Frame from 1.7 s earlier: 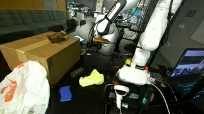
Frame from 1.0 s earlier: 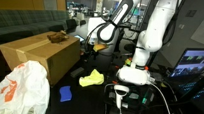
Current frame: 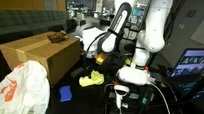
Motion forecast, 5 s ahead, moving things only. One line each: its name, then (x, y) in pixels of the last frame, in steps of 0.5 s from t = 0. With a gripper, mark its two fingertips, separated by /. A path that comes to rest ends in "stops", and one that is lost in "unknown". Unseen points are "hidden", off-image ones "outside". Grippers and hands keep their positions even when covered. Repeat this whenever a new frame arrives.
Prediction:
yellow cloth: (92, 79) (92, 79) (92, 79) (91, 79) (89, 78) (88, 73) (84, 60) (72, 42) (56, 29) (46, 28) (44, 33)
gripper: (95, 71)/(90, 78) (96, 72)/(91, 79) (95, 74)/(91, 81) (93, 77)/(90, 83) (90, 78)/(90, 80) (88, 75)/(88, 75) (86, 62)/(85, 63) (73, 43)/(72, 43) (57, 31)/(56, 30) (46, 30)/(45, 29) (42, 32)/(38, 32)

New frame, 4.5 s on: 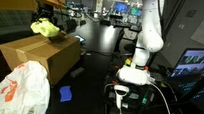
yellow cloth: (45, 28) (44, 34) (44, 39) (43, 44) stops
gripper: (46, 30)/(45, 30) (42, 33)/(38, 32) (46, 34)/(33, 31) (60, 34)/(46, 33) (78, 42)/(68, 45) (91, 57)/(85, 62) (89, 63)/(85, 67) (84, 68)/(77, 70) (84, 71)/(75, 71) (84, 72)/(75, 71) (84, 72)/(76, 70)

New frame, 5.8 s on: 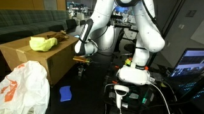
dark grey block: (81, 71) (86, 70) (89, 60) (82, 40) (66, 30) (50, 23) (37, 25) (34, 29) (36, 32) (38, 34) (40, 36)
gripper: (83, 72)/(81, 72) (89, 71)/(86, 71) (92, 61)/(88, 62) (85, 43)/(82, 44) (70, 29)/(66, 29) (52, 24)/(47, 23) (39, 26)/(34, 25) (36, 33)/(31, 32) (40, 34)/(36, 33) (45, 33)/(35, 30) (47, 29)/(34, 25)

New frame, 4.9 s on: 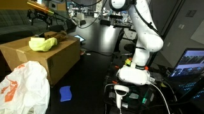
yellow cloth: (42, 44) (46, 45) (49, 47) (50, 48) (51, 48) stops
dark grey block: (40, 36) (41, 37) (43, 37) stops
gripper: (47, 29)/(33, 25) (56, 34)/(42, 34) (69, 50)/(56, 53) (78, 63)/(66, 67) (79, 65)/(68, 69) (78, 73)/(67, 80) (71, 82)/(58, 89) (69, 91)/(55, 98) (71, 94)/(58, 100) (72, 92)/(59, 98) (73, 93)/(61, 98)

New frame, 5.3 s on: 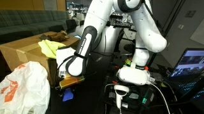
yellow cloth: (52, 49) (52, 49) (52, 49) (52, 50) (52, 50) (51, 49) (48, 48) (47, 45) (47, 40) (48, 43) (48, 44)
blue sponge: (68, 94) (72, 89) (76, 84) (79, 72) (76, 65) (73, 59) (70, 51) (65, 42) (59, 31) (53, 25) (48, 26)
gripper: (71, 94)/(63, 98) (72, 92)/(65, 96) (78, 83)/(72, 89) (80, 71)/(74, 76) (78, 64)/(72, 68) (76, 61)/(70, 64) (73, 53)/(66, 56) (68, 43)/(61, 45) (63, 34)/(54, 34) (58, 29)/(49, 28) (52, 28)/(43, 27)

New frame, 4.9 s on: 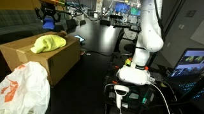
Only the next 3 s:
blue sponge: (49, 23) (47, 32) (46, 37) stops
gripper: (54, 27)/(45, 26) (50, 30)/(40, 29) (54, 32)/(40, 31) (63, 37)/(50, 39) (78, 36)/(68, 39) (95, 40)/(88, 44) (106, 50)/(101, 56)

